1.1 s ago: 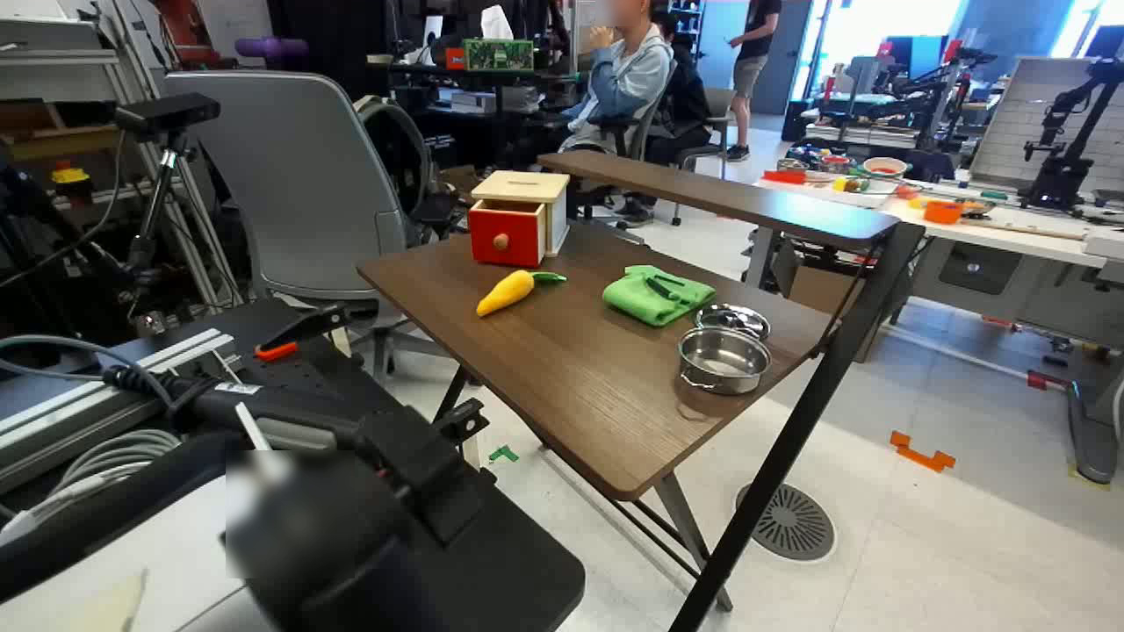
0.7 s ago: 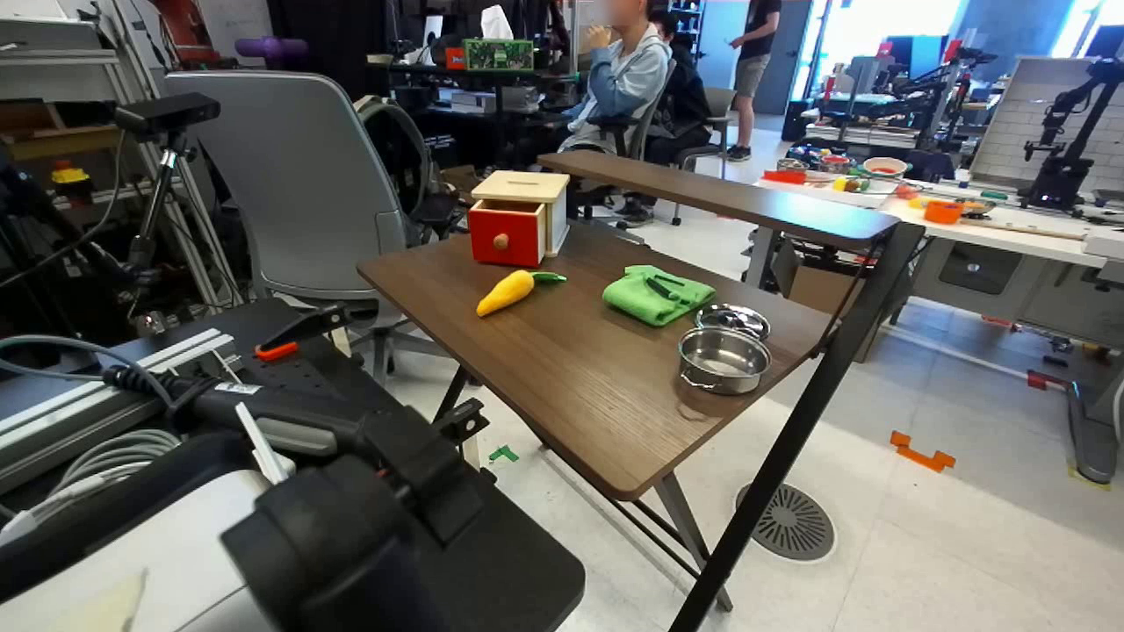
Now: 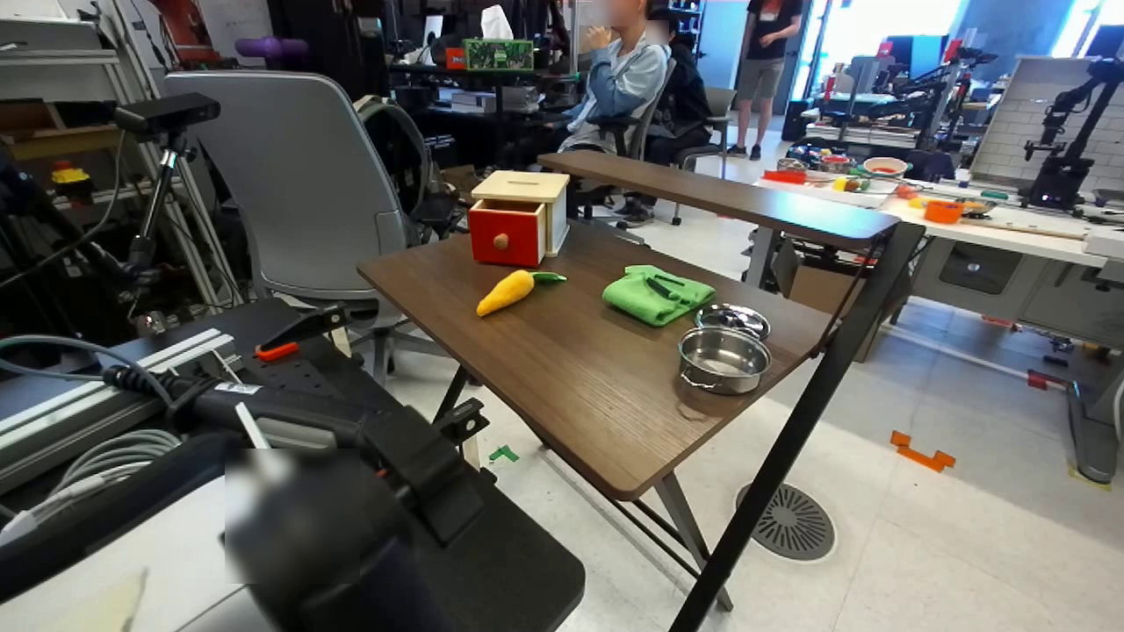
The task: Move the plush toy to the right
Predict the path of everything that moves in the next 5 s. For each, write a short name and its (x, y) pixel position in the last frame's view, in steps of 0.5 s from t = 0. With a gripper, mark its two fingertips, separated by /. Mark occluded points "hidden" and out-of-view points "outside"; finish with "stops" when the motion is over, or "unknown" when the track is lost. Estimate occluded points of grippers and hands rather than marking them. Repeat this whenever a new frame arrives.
plush carrot: (515, 291) (515, 291) (515, 291) (515, 291) (514, 292) (513, 293) (513, 289) (522, 275) (543, 299) (579, 341) (600, 356)
gripper: (380, 67)/(369, 62) (460, 170)/(442, 156) (493, 232)/(473, 216) (511, 271)/(488, 253) (502, 290)/(485, 277) (502, 298)/(499, 296) (502, 292)/(501, 291) (510, 267)/(509, 266) (525, 303)/(524, 302) (557, 344)/(557, 342) (579, 359)/(579, 356)

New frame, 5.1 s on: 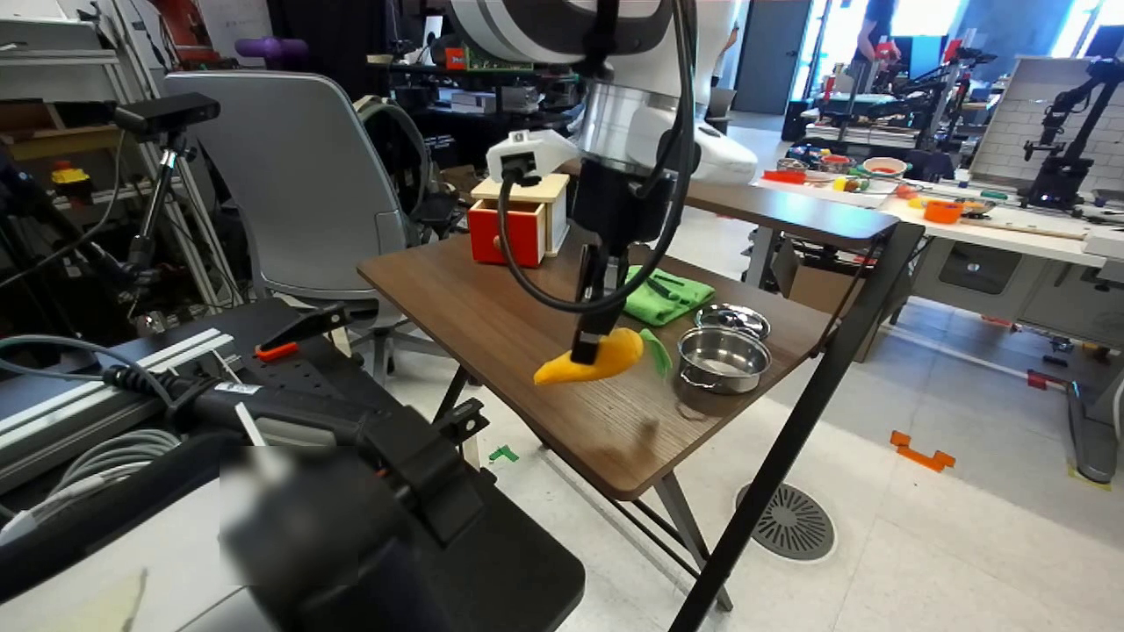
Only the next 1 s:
plush carrot: (602, 358) (624, 383) (631, 395)
gripper: (581, 362)/(581, 359) (600, 386)/(600, 383) (611, 399)/(611, 379)

